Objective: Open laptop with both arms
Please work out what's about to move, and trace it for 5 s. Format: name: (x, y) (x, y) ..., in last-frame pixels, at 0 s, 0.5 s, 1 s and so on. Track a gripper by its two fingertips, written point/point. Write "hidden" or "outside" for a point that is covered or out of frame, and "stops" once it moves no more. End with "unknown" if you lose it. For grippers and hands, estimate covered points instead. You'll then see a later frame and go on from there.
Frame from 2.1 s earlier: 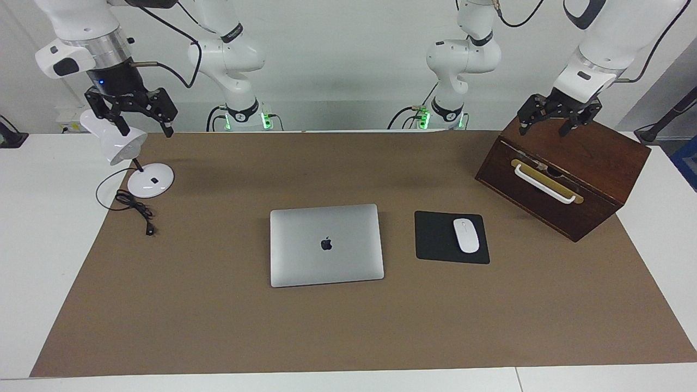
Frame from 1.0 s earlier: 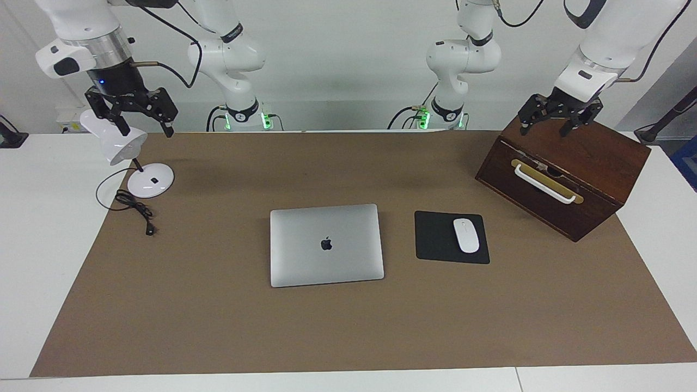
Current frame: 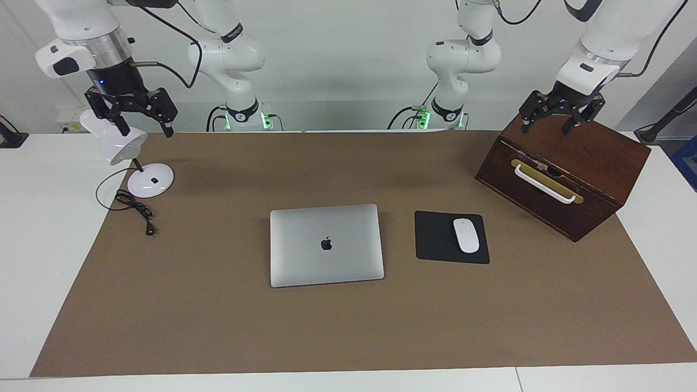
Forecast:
robot's left gripper: (527, 130)/(564, 130) (529, 135)/(567, 136) (526, 150)/(541, 151) (517, 163)/(517, 163) (485, 170)/(485, 170) (462, 182)/(462, 182) (436, 189)/(436, 189) (415, 196)/(415, 196) (400, 204)/(400, 204) (394, 208)/(394, 209) (390, 213)/(390, 213)
robot's right gripper: (128, 133)/(169, 135) (173, 130)/(210, 135) (234, 126)/(263, 135) (255, 145)/(280, 155) (297, 149)/(319, 159) (301, 166)/(322, 178) (308, 178)/(327, 190) (323, 169)/(338, 184) (320, 176)/(332, 192) (320, 183)/(331, 198) (333, 184)/(340, 195)

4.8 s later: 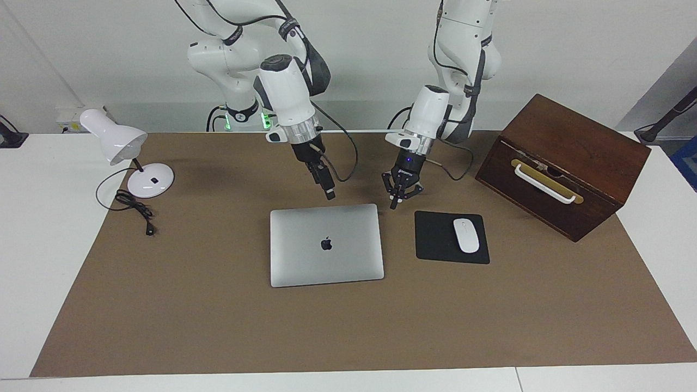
robot's left gripper: (390, 213)/(390, 213) (389, 214)/(389, 214) (386, 218)/(386, 219) (383, 221)/(383, 221) (376, 221)/(376, 221) (374, 220)/(374, 220) (373, 224)/(373, 224) stops
robot's right gripper: (324, 185)/(332, 199) (334, 185)/(340, 196) (330, 190)/(335, 202) (328, 199)/(333, 211) (326, 208)/(331, 219) (327, 208)/(332, 219) (328, 202)/(333, 213) (326, 201)/(331, 212) (324, 205)/(328, 216) (322, 209)/(327, 220) (321, 212)/(327, 224)

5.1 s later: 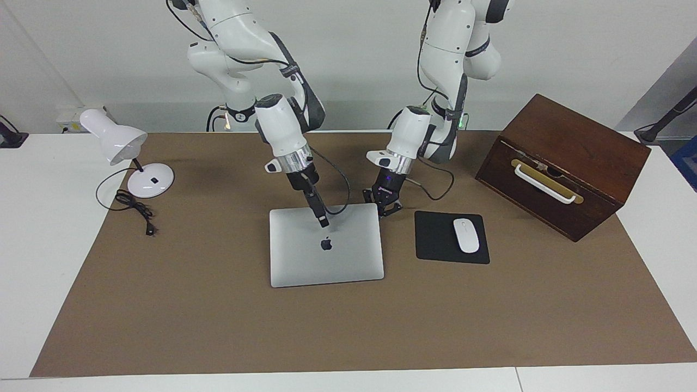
robot's right gripper: (319, 213)/(325, 226) (318, 212)/(325, 227) (315, 211)/(322, 229) (308, 214)/(316, 233) (304, 227)/(313, 247) (305, 229)/(314, 250) (299, 230)/(310, 253) (295, 233)/(306, 256) (288, 239)/(301, 263) (282, 244)/(296, 267) (271, 215)/(288, 238)

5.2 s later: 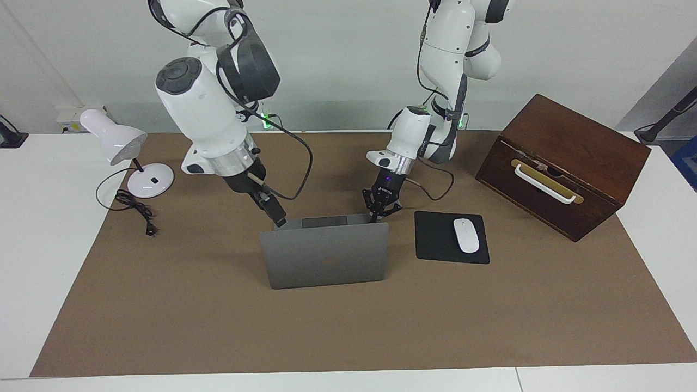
robot's left gripper: (372, 226)/(373, 226) (372, 226)/(373, 226) (372, 226)/(373, 226) (370, 227)/(370, 227) (370, 225)/(370, 225) (379, 219)/(379, 220) (387, 212)/(387, 212) (399, 208)/(399, 209) (419, 201)/(420, 201) (448, 188)/(449, 189) (480, 173)/(480, 173)
robot's right gripper: (261, 202)/(281, 223) (203, 171)/(231, 185) (173, 179)/(210, 188) (158, 187)/(197, 194) (137, 191)/(173, 200) (141, 186)/(177, 196) (144, 171)/(179, 180) (136, 157)/(173, 165) (126, 145)/(163, 152) (114, 139)/(152, 146) (114, 135)/(154, 141)

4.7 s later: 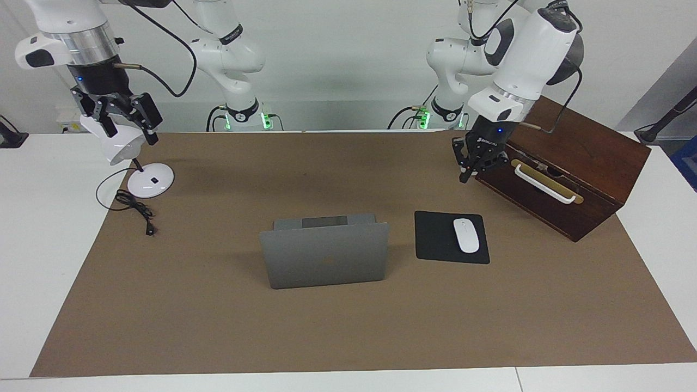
robot's left gripper: (462, 181)/(463, 181) (496, 165)/(496, 165) (534, 148)/(535, 149) (573, 132)/(573, 132) (587, 120)/(587, 120) (574, 116)/(603, 119) (562, 114)/(600, 118) (547, 131)/(584, 134) (539, 134)/(575, 134) stops
robot's right gripper: (114, 135)/(152, 142) (113, 137)/(155, 140) (126, 138)/(170, 139) (131, 138)/(175, 139) stops

